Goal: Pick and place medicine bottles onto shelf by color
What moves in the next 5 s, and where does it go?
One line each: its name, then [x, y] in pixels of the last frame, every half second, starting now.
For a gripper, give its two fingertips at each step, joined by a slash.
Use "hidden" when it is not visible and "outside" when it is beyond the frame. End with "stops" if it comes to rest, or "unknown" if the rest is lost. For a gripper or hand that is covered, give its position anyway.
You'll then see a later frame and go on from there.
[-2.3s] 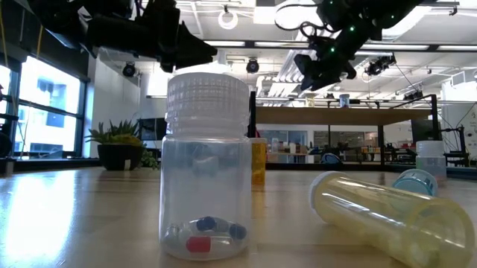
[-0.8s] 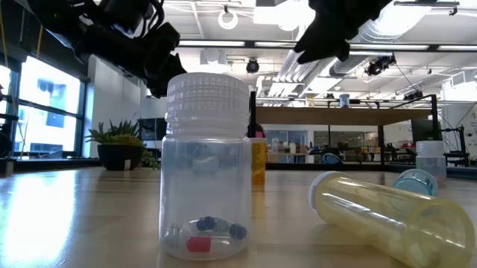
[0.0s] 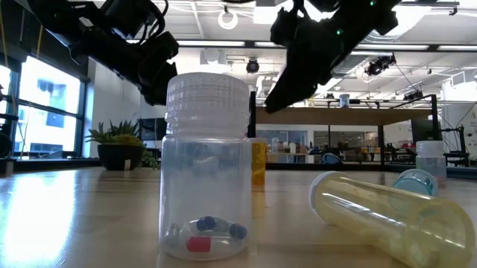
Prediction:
orange pill bottle: [257, 162] [257, 162] [257, 162] [259, 161] [258, 92] [277, 56] [313, 54] [338, 60] [358, 66] [368, 77] [372, 87]
robot's right gripper: [266, 107]/[267, 113] [253, 133]/[254, 136] [249, 145]/[251, 147] [252, 145]/[253, 147] [250, 72]/[252, 77] [273, 36]/[276, 40] [311, 46]/[317, 47] [335, 52]/[341, 53] [353, 59]/[360, 59] [365, 74]/[373, 73] [366, 82]/[375, 82]

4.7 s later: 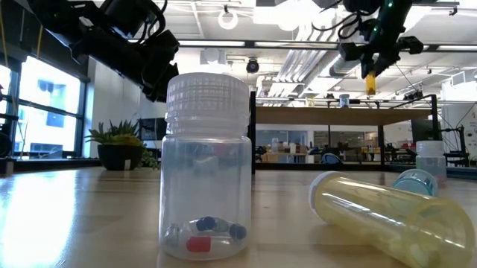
orange pill bottle: [370, 83] [373, 90] [376, 101] [372, 102] stops
robot's left gripper: [197, 105]/[201, 103] [197, 105]/[201, 103] [197, 105]/[201, 103] [197, 105]/[201, 103] [197, 105]/[201, 103] [196, 106]/[200, 104] [196, 106]/[200, 104] [196, 106]/[201, 104] [196, 106]/[201, 104] [187, 107]/[190, 103] [146, 107]/[135, 95]
robot's right gripper: [364, 78]/[372, 78] [368, 85]/[377, 84] [370, 97]/[378, 96] [366, 99]/[375, 98] [365, 100]/[374, 100] [365, 103]/[375, 102] [365, 103]/[377, 101] [365, 102]/[376, 100] [364, 87]/[375, 86] [346, 74]/[356, 75] [333, 64]/[342, 67]

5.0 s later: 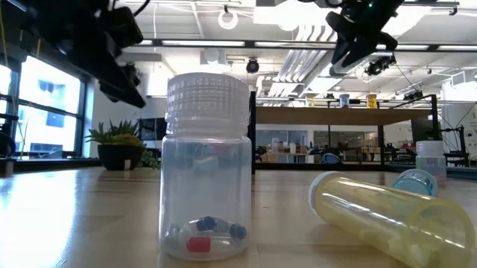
robot's left gripper: [146, 107]/[135, 95] [64, 96]/[19, 68] outside outside outside outside outside outside outside outside outside

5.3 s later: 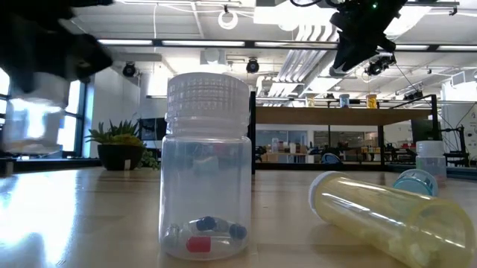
clear bottle with white cap: [36, 114] [143, 91] [213, 73] [226, 63] [239, 53] [255, 68] [265, 83] [271, 92] [268, 97] stops
robot's left gripper: [78, 115]/[54, 107] [185, 92]/[181, 89] [216, 59]/[217, 57] [214, 41]/[217, 41] [234, 36]/[237, 37] [253, 58]/[257, 59] [265, 74]/[268, 74] [268, 84]/[271, 84] [266, 88]/[269, 88] [264, 91]/[268, 91] [265, 94]/[268, 94]
robot's right gripper: [335, 69]/[343, 71] [337, 70]/[345, 72] [337, 70]/[345, 72] [336, 70]/[344, 73] [343, 74]/[350, 76] [347, 76]/[354, 78] stops

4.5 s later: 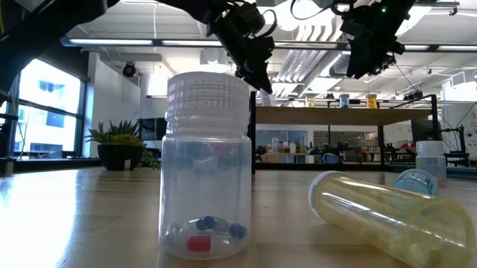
robot's left gripper: [264, 91]/[268, 91] [265, 94]/[268, 94] [265, 94]/[268, 94] [266, 94]/[269, 94] [266, 94]/[269, 94] [265, 94]/[268, 94] [265, 94]/[269, 94] [260, 93]/[265, 95] [259, 88]/[263, 90] [260, 80]/[264, 79] [268, 86]/[271, 82]
robot's right gripper: [349, 77]/[356, 79] [349, 77]/[356, 79] [349, 77]/[356, 79] [349, 77]/[356, 79] [349, 77]/[356, 79] [349, 77]/[356, 79] [349, 77]/[356, 79] [349, 77]/[356, 79] [351, 78]/[358, 80] [351, 77]/[357, 79] [371, 82]/[375, 84]

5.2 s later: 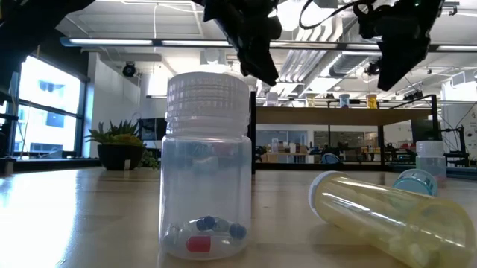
robot's left gripper: [271, 85]/[274, 79] [270, 105]/[272, 99] [267, 89]/[270, 81] [274, 61]/[277, 46] [278, 54]/[282, 37] stops
robot's right gripper: [381, 89]/[385, 91] [400, 79]/[401, 83] [457, 64]/[452, 74] outside outside outside outside outside outside outside outside

